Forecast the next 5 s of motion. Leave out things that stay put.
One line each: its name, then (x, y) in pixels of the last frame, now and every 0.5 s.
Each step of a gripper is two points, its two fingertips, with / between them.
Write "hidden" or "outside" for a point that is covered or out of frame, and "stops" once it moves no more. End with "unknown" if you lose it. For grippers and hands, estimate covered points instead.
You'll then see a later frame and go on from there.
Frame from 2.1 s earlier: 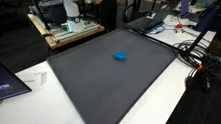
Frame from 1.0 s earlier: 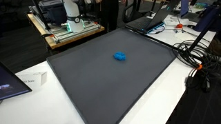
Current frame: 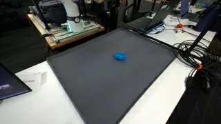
gripper: (110, 17)/(117, 14) (114, 25)/(122, 22) (115, 32)/(123, 31) (115, 39)/(124, 38) (117, 44)/(125, 43) (120, 47)/(127, 48) (123, 47)/(130, 49) (125, 48)/(131, 49) (126, 47)/(131, 47) (124, 47)/(131, 46) (126, 51)/(133, 48)

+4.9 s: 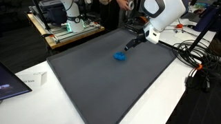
gripper: (125, 50)/(132, 47) (125, 54)/(133, 50) (124, 56)/(134, 50) (123, 57)/(133, 50) (123, 59)/(132, 51) (122, 62)/(131, 52) (120, 61)/(128, 49) (116, 59)/(123, 48) (112, 57)/(119, 46) (110, 55)/(117, 44) (107, 52)/(113, 41)

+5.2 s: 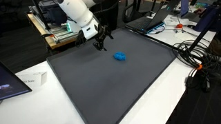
gripper: (106, 50)/(112, 40) (105, 47)/(112, 38) (107, 44)/(115, 37) (110, 42)/(118, 37) (108, 45)/(117, 41) (108, 45)/(117, 42) (112, 45)/(119, 41) (116, 46)/(123, 42) (116, 50)/(124, 46) (116, 52)/(124, 48) (116, 52)/(124, 48)

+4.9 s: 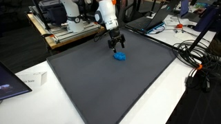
gripper: (116, 52)/(124, 48) (116, 53)/(124, 49) (116, 54)/(123, 50) (115, 53)/(122, 49) (114, 52)/(122, 47) (114, 52)/(122, 47) (116, 52)/(123, 48) (114, 54)/(122, 50) (115, 56)/(123, 51) (116, 58)/(122, 54) (118, 57)/(121, 55)

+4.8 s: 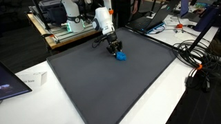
gripper: (117, 57)/(121, 55) (119, 57)/(120, 56) (117, 57)/(122, 54) (116, 56)/(123, 51) (113, 52)/(121, 47) (114, 45)/(122, 40) (115, 40)/(124, 38) (116, 39)/(125, 36) (117, 38)/(125, 36) (120, 36)/(128, 36) (125, 39)/(133, 39)

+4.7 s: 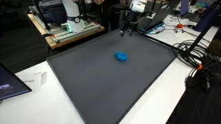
gripper: (122, 36)/(130, 36) (126, 41)/(134, 42) (126, 44)/(133, 47) (125, 43)/(131, 48) (124, 44)/(130, 49) (125, 45)/(131, 51) (121, 44)/(129, 49) (119, 43)/(128, 46) (116, 44)/(125, 44) (115, 43)/(124, 42) (113, 44)/(122, 42)

